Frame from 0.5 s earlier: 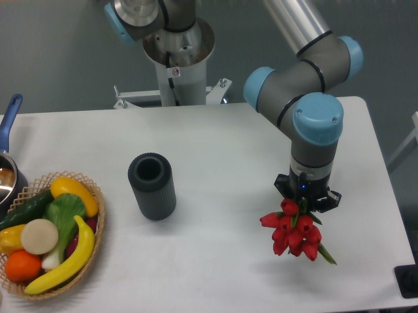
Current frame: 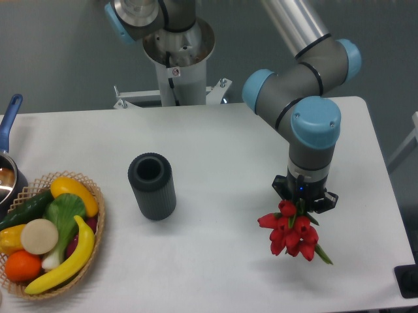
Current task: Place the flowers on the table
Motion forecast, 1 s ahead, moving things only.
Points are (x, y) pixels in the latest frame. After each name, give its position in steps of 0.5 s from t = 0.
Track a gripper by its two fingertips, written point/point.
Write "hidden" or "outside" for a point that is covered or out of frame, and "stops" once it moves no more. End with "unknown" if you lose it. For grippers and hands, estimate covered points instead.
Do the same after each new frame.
red tulip bouquet: (293, 231) (276, 240) (270, 248)
robot gripper: (297, 211)/(306, 213) (283, 217)/(291, 219) (262, 209)/(300, 226)

